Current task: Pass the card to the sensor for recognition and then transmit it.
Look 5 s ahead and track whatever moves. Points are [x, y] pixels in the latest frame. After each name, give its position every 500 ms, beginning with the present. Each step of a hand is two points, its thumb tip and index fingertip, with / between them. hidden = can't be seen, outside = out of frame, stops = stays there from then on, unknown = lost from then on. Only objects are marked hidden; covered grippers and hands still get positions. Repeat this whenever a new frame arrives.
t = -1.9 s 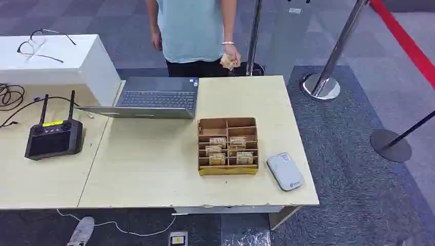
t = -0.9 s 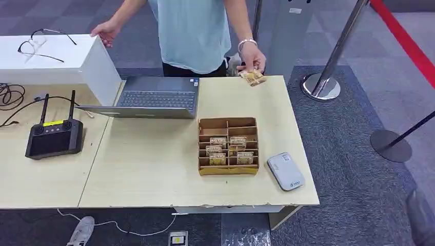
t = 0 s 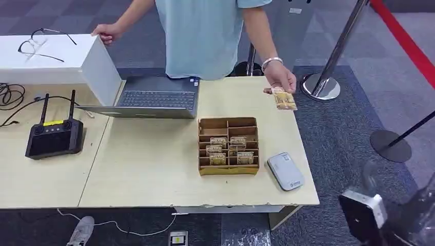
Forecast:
yellow hotel card: [283, 99] [272, 102] [262, 105] [255, 110] [245, 125] [243, 141] [248, 145] [252, 144] [266, 143] [280, 148] [287, 157]
black robot hand: [369, 162]/[415, 154] [324, 160]/[346, 149] [283, 159]/[288, 142] [258, 163]/[268, 130] [247, 163]/[253, 123] [250, 159]/[246, 128] [255, 155]/[248, 134] [258, 150]/[254, 137] [270, 146]/[267, 137] [282, 151]/[280, 143] [288, 160]/[285, 153]
human hand on the right: [288, 90]/[285, 93] [275, 93]/[276, 95] [262, 95]/[266, 98] [254, 99]/[260, 102] [246, 114]/[252, 117] [244, 128]/[251, 130] [240, 119]/[246, 122] [230, 98]/[237, 103] [221, 86]/[231, 95] [219, 82]/[230, 95] [219, 81]/[230, 95]

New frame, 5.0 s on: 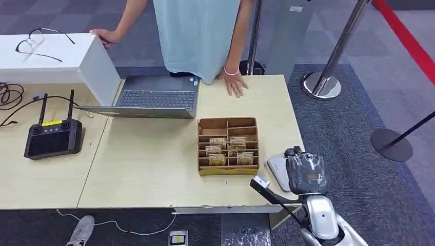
yellow hotel card: [287, 157] [290, 164] [290, 169] [288, 169] [286, 169] [286, 169] [286, 169] [285, 169] [285, 169] [288, 163] [291, 154]
black robot hand: [288, 160]/[285, 153] [290, 166]/[287, 160] [288, 171]/[285, 165] [288, 172]/[286, 165] [289, 172]/[287, 165] [288, 172]/[287, 165] [288, 172]/[286, 165] [287, 172]/[285, 165] [287, 172]/[285, 165] [290, 166]/[287, 160] [292, 158]/[291, 151]
human hand on the left: [89, 32]/[105, 46] [89, 32]/[105, 46] [89, 32]/[105, 46] [89, 31]/[105, 46] [89, 31]/[105, 46] [90, 32]/[106, 46] [90, 34]/[105, 45] [80, 37]/[99, 39] [80, 38]/[100, 40] stops
human hand on the right: [219, 81]/[230, 95] [219, 81]/[230, 95] [219, 81]/[230, 95] [219, 81]/[230, 95] [219, 81]/[230, 95] [217, 81]/[230, 96] [217, 80]/[230, 96] [205, 103]/[230, 104] [203, 104]/[230, 105] [203, 103]/[230, 105] [203, 99]/[228, 104]

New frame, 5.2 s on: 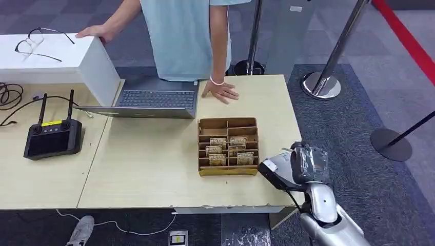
yellow hotel card: [292, 150] [290, 132] [285, 108] [277, 97] [266, 93] [256, 89] [241, 88] [224, 88] [218, 89] stops
black robot hand: [294, 154]/[292, 147] [292, 135]/[290, 128] [284, 110]/[281, 104] [276, 102]/[273, 92] [269, 101]/[266, 88] [262, 100]/[258, 83] [253, 106]/[249, 91] [243, 117]/[240, 107] [239, 129]/[236, 120] [238, 141]/[236, 131] [238, 148]/[237, 138]
human hand on the right: [203, 97]/[228, 103] [213, 81]/[226, 99] [221, 83]/[230, 96] [231, 85]/[236, 94] [241, 85]/[242, 93] [252, 84]/[249, 92] [245, 87]/[240, 94] [229, 90]/[223, 96] [223, 91]/[217, 98] stops

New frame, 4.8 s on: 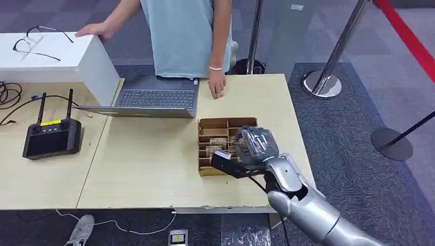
black robot hand: [237, 147]/[236, 137] [240, 150]/[238, 140] [241, 152]/[240, 141] [242, 153]/[241, 143] [242, 153]/[241, 142] [242, 152]/[240, 140] [241, 147]/[239, 134] [239, 142]/[238, 129] [233, 145]/[231, 133] [232, 147]/[230, 136] [234, 149]/[232, 138]
human hand on the right: [222, 91]/[215, 99] [222, 90]/[215, 97] [223, 92]/[216, 99] [222, 92]/[217, 99] [214, 90]/[217, 101] [209, 90]/[216, 103] [208, 92]/[215, 104] [207, 93]/[214, 106] [207, 93]/[214, 103] [209, 92]/[216, 101] [210, 98]/[216, 106]

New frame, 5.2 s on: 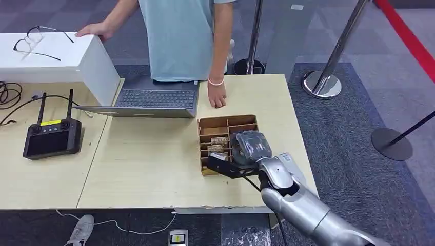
yellow hotel card: hidden hidden hidden hidden hidden [240, 141] [243, 142] [247, 144] [250, 146] [247, 147] [246, 147]
black robot hand: [235, 150]/[232, 139] [236, 149]/[233, 141] [241, 147]/[239, 140] [242, 147]/[240, 138] [243, 146]/[241, 136] [244, 145]/[243, 134] [247, 146]/[246, 135] [251, 147]/[249, 137] [254, 149]/[253, 139] [251, 151]/[249, 142] [250, 151]/[248, 142]
human hand on the right: [210, 100]/[217, 108] [210, 100]/[217, 109] [210, 100]/[217, 109] [211, 98]/[218, 107] [211, 95]/[220, 105] [212, 93]/[221, 103] [215, 94]/[223, 102] [217, 94]/[225, 102] [220, 94]/[226, 102] [213, 94]/[225, 104] [211, 96]/[224, 107]

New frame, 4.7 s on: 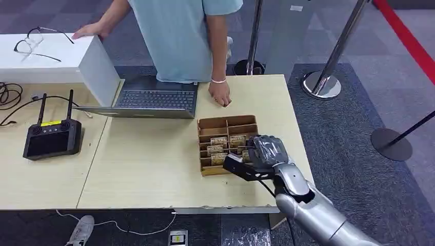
yellow hotel card: hidden hidden hidden hidden hidden [220, 92] [229, 92] [228, 93] [225, 90] [221, 92] [215, 92]
yellow hotel card: [247, 147] [246, 147] [243, 138] [244, 118] [245, 98] [246, 86] [245, 88] [243, 90] [234, 93] [224, 95] [220, 91]
black robot hand: [250, 151]/[248, 142] [249, 151]/[247, 142] [247, 139]/[247, 131] [249, 119]/[248, 110] [250, 99]/[250, 89] [251, 86]/[250, 77] [249, 89]/[248, 80] [247, 93]/[246, 83] [238, 95]/[236, 86] [229, 96]/[226, 86] [226, 94]/[224, 84]
human hand on the right: [211, 96]/[224, 107] [211, 96]/[224, 107] [211, 96]/[223, 107] [210, 94]/[219, 104] [208, 92]/[215, 101] [219, 88]/[220, 95] [231, 90]/[227, 95] [232, 92]/[232, 97] [228, 89]/[231, 96] [222, 88]/[224, 97] [220, 90]/[220, 100]

